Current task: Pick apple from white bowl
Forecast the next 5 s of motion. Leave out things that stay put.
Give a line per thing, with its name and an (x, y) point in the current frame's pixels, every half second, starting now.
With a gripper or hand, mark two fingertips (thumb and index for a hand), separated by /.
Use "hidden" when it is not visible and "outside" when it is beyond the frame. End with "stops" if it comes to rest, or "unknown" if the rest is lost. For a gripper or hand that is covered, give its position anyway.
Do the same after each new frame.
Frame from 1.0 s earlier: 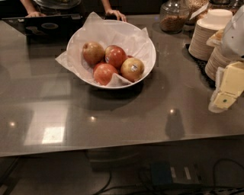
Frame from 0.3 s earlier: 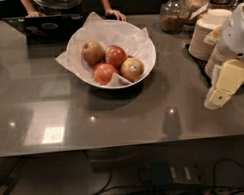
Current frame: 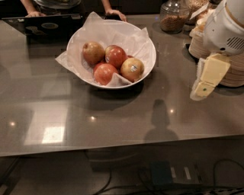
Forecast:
robot gripper: (194, 97)/(190, 35) (172, 88)/(168, 27) (166, 85)/(162, 24) (161, 83)/(160, 21) (149, 77)/(155, 18) (143, 70)/(152, 14) (138, 64)/(149, 11) (135, 64)/(144, 13) (133, 62)/(138, 17) (129, 58)/(134, 20) (127, 55)/(130, 24)
human hand on the left: (45, 16)/(40, 18) (45, 16)/(40, 18) (45, 16)/(40, 18) (56, 13)/(59, 15) (58, 11)/(59, 15) (57, 11)/(58, 15) (57, 10)/(58, 14) (59, 11)/(60, 15) (59, 11)/(61, 15) (60, 11)/(62, 14) (60, 12)/(64, 11)
human hand on the right: (106, 16)/(122, 20) (106, 16)/(121, 20) (106, 16)/(120, 20) (95, 14)/(105, 16) (65, 14)/(69, 16) (63, 14)/(67, 16) (61, 14)/(65, 16) (67, 14)/(70, 15) (65, 14)/(69, 16) (67, 12)/(70, 14) (68, 14)/(72, 15)

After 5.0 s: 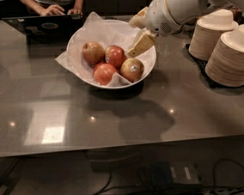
robot gripper: (127, 55)/(130, 24) (123, 55)/(124, 26) (119, 58)/(119, 30) (116, 60)/(116, 34) (114, 63)/(114, 38) (113, 65)/(113, 42) (113, 66)/(113, 43) (112, 65)/(112, 44) (112, 64)/(111, 46) stops
human hand on the left: (60, 12)/(64, 11) (60, 11)/(64, 13) (60, 11)/(64, 13) (60, 11)/(63, 13) (60, 11)/(63, 13) (33, 16)/(29, 17) stops
human hand on the right: (68, 14)/(72, 15) (68, 14)/(72, 15) (69, 14)/(73, 15) (72, 12)/(77, 14) (80, 9)/(88, 11) (113, 15)/(122, 15) stops

